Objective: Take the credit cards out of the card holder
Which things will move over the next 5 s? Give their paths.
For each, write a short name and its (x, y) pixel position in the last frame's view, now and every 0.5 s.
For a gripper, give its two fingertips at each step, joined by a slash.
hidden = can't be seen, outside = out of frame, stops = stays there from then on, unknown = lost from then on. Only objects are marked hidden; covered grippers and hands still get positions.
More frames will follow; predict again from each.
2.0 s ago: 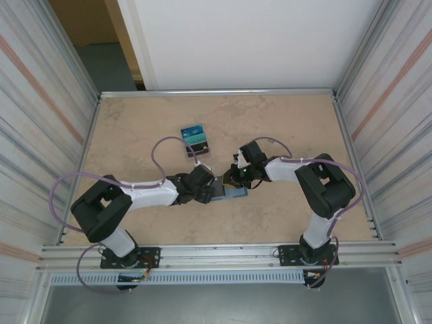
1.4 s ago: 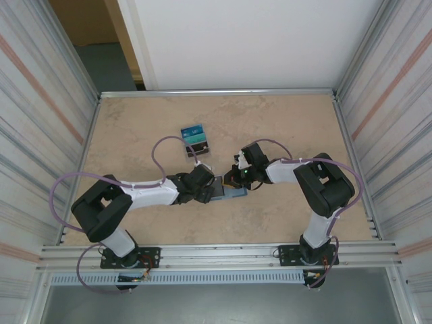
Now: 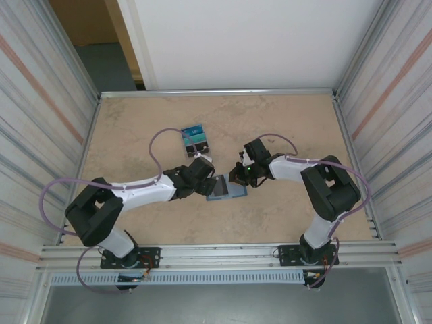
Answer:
robot's right gripper: (229, 180)/(231, 181) (226, 181)/(229, 182) (225, 183)/(228, 184) (223, 185)/(226, 186) (221, 185)/(224, 186) (223, 185)/(223, 185) (227, 183)/(228, 183) stops

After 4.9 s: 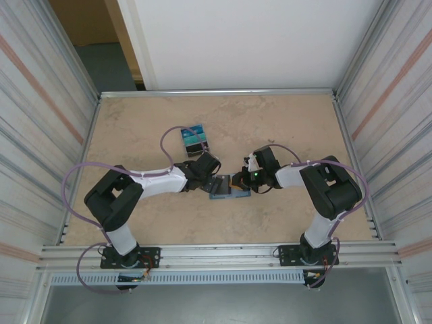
black credit card: (223, 185) (226, 184) (230, 184) (230, 184) (229, 184) (232, 182) (232, 175) (231, 165) (221, 169) (217, 176) (216, 169)
robot's left gripper: (198, 173)/(217, 182) (197, 173)/(216, 182) (197, 173)/(216, 182) (205, 169)/(224, 180) (205, 172)/(223, 183) (205, 172)/(223, 183) (199, 166)/(218, 178) (191, 152)/(212, 158) (204, 147)/(217, 163) (213, 161)/(216, 173) (218, 171)/(218, 172)
robot's right gripper: (230, 184)/(230, 184) (231, 183)/(232, 183) (237, 182)/(237, 182) (237, 182)/(237, 182) (231, 179)/(233, 180) (230, 182)/(230, 182) (240, 174)/(240, 174) (234, 161)/(234, 161) (218, 166)/(218, 166) (218, 176)/(219, 176) (219, 176)/(225, 169)

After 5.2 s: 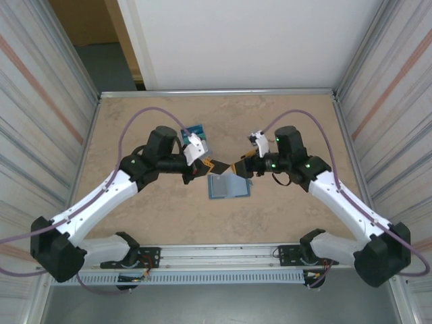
black credit card: (216, 166) (217, 161) (218, 157) (219, 152) (220, 155) (221, 157) (221, 159) (221, 157) (215, 152) (198, 142) (198, 143)
robot's left gripper: (213, 165)/(214, 165) (214, 152)/(214, 152) (213, 149)/(213, 149) (213, 150)/(213, 151) (213, 151)/(213, 151) (206, 141)/(213, 153) (218, 141)/(224, 160) (222, 157)/(222, 158) (210, 145)/(210, 146) (202, 136)/(202, 137) (202, 140)/(202, 140)
robot's right gripper: (232, 166)/(241, 159) (230, 159)/(236, 153) (228, 162)/(230, 157) (231, 156)/(236, 150) (221, 156)/(223, 154) (224, 159)/(224, 159) (223, 162)/(223, 162) (223, 164)/(224, 164) (232, 155)/(246, 144) (249, 144)/(268, 141) (252, 146)/(273, 145)

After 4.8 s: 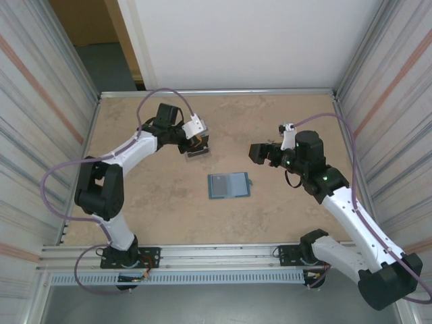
blue card holder: (229, 186) (229, 186) (229, 186) (229, 186) (229, 186) (229, 186) (229, 186) (229, 186) (227, 187) (223, 191) (222, 192)
robot's left gripper: (201, 138)/(201, 138) (202, 139)/(202, 139) (200, 140)/(200, 140) (200, 141)/(200, 143) (196, 132)/(199, 139) (168, 130)/(188, 144) (145, 138)/(170, 143) (139, 140)/(164, 140) (140, 140)/(165, 140) (150, 138)/(176, 142) (151, 138)/(177, 142)
robot's right gripper: (251, 146)/(271, 145) (253, 145)/(274, 145) (253, 145)/(274, 145) (254, 146)/(274, 147) (239, 161)/(261, 160) (219, 174)/(235, 169) (212, 187)/(226, 182) (212, 191)/(225, 185) (216, 187)/(225, 185) (213, 191)/(219, 189) (217, 186)/(226, 182)

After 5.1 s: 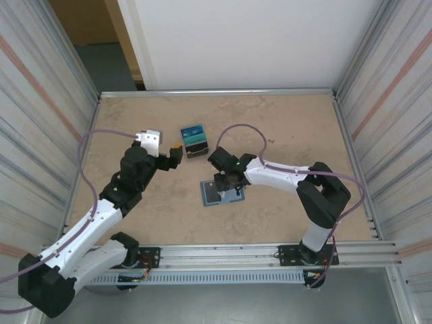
robot's left gripper: (151, 138)/(177, 142) (163, 143)/(188, 151) (180, 167)/(202, 177) (187, 180)/(207, 191) (186, 185)/(206, 196) stops
robot's right gripper: (221, 184)/(230, 181) (236, 180)/(248, 179) (229, 173)/(238, 173) (218, 184)/(223, 185) (218, 187)/(221, 187) (219, 187)/(221, 188) (219, 188)/(221, 188) (220, 188)/(222, 189) (219, 189)/(220, 189) (220, 188)/(220, 188) (225, 187)/(225, 187)

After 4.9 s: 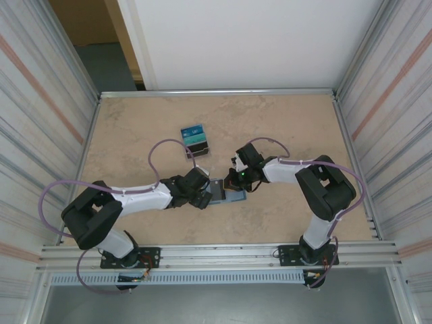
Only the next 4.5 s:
second black credit card: (218, 190) (219, 190) (220, 190) (220, 190) (223, 188) (227, 186) (230, 184) (231, 176) (226, 172) (223, 174)
robot's left gripper: (187, 183)/(207, 195) (187, 182)/(207, 193) (193, 175)/(213, 188) (193, 176)/(213, 188) (193, 176)/(213, 188) (193, 176)/(213, 188) (192, 176)/(211, 188) (189, 161)/(210, 173) (202, 152)/(215, 168) (216, 161)/(219, 173)
robot's right gripper: (225, 187)/(225, 187) (228, 186)/(228, 186) (226, 186)/(230, 187) (225, 186)/(229, 187) (222, 187)/(225, 189) (225, 186)/(225, 186) (234, 182)/(234, 182) (237, 171)/(237, 171) (230, 171)/(230, 171) (225, 172)/(225, 172)

